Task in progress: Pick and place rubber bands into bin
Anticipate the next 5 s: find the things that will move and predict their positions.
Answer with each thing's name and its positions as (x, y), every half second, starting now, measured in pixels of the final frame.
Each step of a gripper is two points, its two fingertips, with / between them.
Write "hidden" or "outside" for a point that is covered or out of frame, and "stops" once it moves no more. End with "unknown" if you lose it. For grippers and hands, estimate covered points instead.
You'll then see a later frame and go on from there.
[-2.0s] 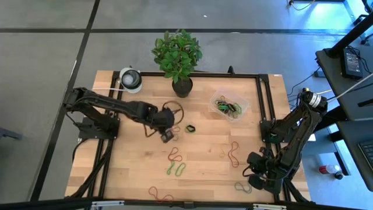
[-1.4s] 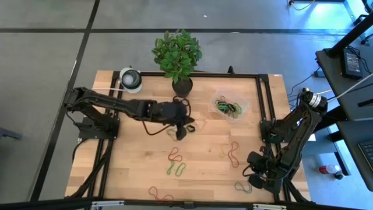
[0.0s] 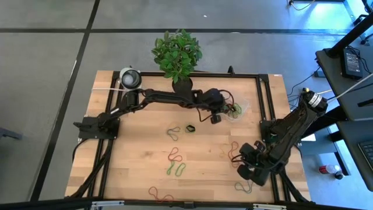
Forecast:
grey rubber band: (243, 187) (243, 187) (243, 187) hidden hidden hidden hidden hidden hidden hidden (233, 111)
robot's left gripper: (223, 108)/(223, 109) (217, 106)/(218, 111) (197, 122)/(197, 122) (170, 133)/(170, 133) (157, 129)/(157, 129) (155, 126)/(155, 127) (156, 125)/(156, 125) (156, 121)/(156, 121) (156, 118)/(156, 118) stops
robot's right gripper: (241, 159)/(242, 159) (243, 160)/(243, 159) (249, 167)/(249, 167) (252, 183)/(254, 183) (252, 182)/(253, 181) (227, 165)/(227, 165) (220, 119)/(220, 119) (224, 95)/(224, 95) (236, 104)/(236, 104) (236, 109)/(237, 107) (232, 106)/(235, 104)

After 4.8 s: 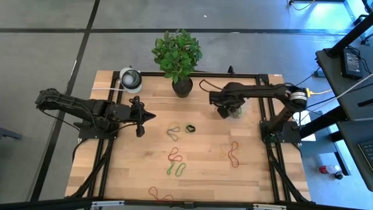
yellow rubber band: (175, 130) (175, 130) (175, 130) (175, 130) (175, 130) (175, 130) hidden hidden (226, 108) stops
robot's left gripper: (156, 116)/(156, 116) (156, 119)/(156, 119) (164, 125)/(164, 130) (171, 118)/(173, 122) (170, 122)/(172, 126) (168, 127)/(169, 127) (184, 118)/(184, 118) (207, 100)/(207, 100) (227, 91)/(227, 91) (224, 97)/(224, 97) (219, 95)/(221, 100)
robot's right gripper: (235, 107)/(238, 104) (219, 115)/(219, 114) (222, 147)/(222, 146) (232, 152)/(232, 152) (235, 150)/(235, 150) (235, 150)/(235, 150) (236, 150)/(236, 149) (235, 150)/(236, 150) (235, 150)/(235, 150) (234, 148)/(234, 148) (234, 147)/(234, 147)

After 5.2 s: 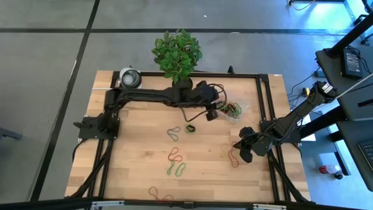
red rubber band: (234, 154) (234, 154) (234, 154) (234, 154) hidden hidden hidden hidden (209, 139) stops
robot's left gripper: (218, 97)/(220, 103) (202, 122)/(202, 122) (179, 127)/(179, 127) (162, 129)/(162, 129) (160, 132)/(160, 133) (160, 133)/(160, 133) (160, 132)/(160, 133) (163, 125)/(163, 125) (163, 122)/(163, 122) (163, 118)/(163, 118) (163, 117)/(163, 117)
robot's right gripper: (233, 147)/(234, 147) (233, 147)/(233, 147) (226, 145)/(226, 145) (222, 149)/(224, 148) (219, 149)/(222, 148) (213, 142)/(213, 142) (215, 123)/(215, 123) (215, 106)/(215, 106) (223, 90)/(223, 90) (237, 99)/(237, 99) (234, 107)/(235, 106)

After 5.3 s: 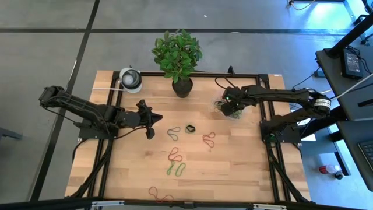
grey rubber band: (173, 134) (173, 134) (173, 134) (173, 134) (177, 132) (188, 128) (198, 126) (201, 126) (200, 126) (210, 110) (216, 106)
robot's left gripper: (163, 117)/(163, 118) (164, 121)/(164, 122) (169, 126)/(169, 128) (169, 128)/(170, 132) (177, 129)/(177, 129) (195, 121)/(195, 121) (199, 123)/(199, 123) (201, 123)/(201, 123) (195, 119)/(196, 121) (175, 115)/(176, 116) (158, 119)/(158, 119)
robot's right gripper: (233, 107)/(236, 106) (225, 108)/(227, 107) (223, 136)/(223, 136) (230, 143)/(230, 143) (223, 135)/(224, 134) (209, 127)/(210, 123) (203, 126)/(203, 120) (201, 122)/(201, 122) (201, 122)/(201, 122) (210, 104)/(210, 104) (227, 95)/(227, 95)

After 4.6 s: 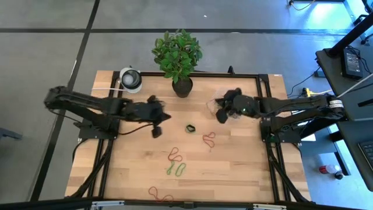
grey rubber band: (212, 106) (217, 107) (219, 107) (220, 106) (220, 106) (220, 106) (220, 106) hidden hidden hidden hidden
robot's left gripper: (171, 117)/(171, 117) (157, 120)/(157, 120) (156, 124)/(156, 124) stops
robot's right gripper: (214, 101)/(214, 101) (228, 95)/(228, 95) (225, 101)/(228, 100) (222, 104)/(225, 103) (203, 117)/(203, 117) (192, 125)/(192, 124) (188, 132)/(190, 128) (191, 132)/(192, 132) (191, 128)/(191, 128) (196, 129)/(196, 129) (211, 110)/(211, 110)

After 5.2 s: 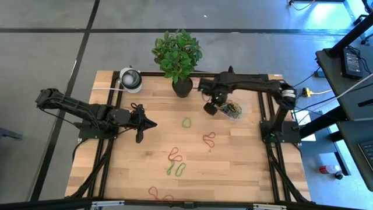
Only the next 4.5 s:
robot's left gripper: (157, 125)/(157, 125) (157, 119)/(157, 119) (157, 117)/(157, 118) (164, 128)/(164, 128) (170, 140)/(170, 140) (172, 151)/(172, 151) (173, 161)/(173, 161) (166, 167)/(166, 168) (168, 165)/(171, 168) (171, 166)/(171, 167)
robot's right gripper: (217, 104)/(217, 104) (221, 99)/(222, 98) (220, 96)/(224, 93) (224, 99)/(225, 98) (226, 110)/(226, 110) (232, 115)/(232, 114) (238, 131)/(239, 131) (235, 158)/(235, 158) (240, 155)/(240, 155) (241, 154)/(241, 154)

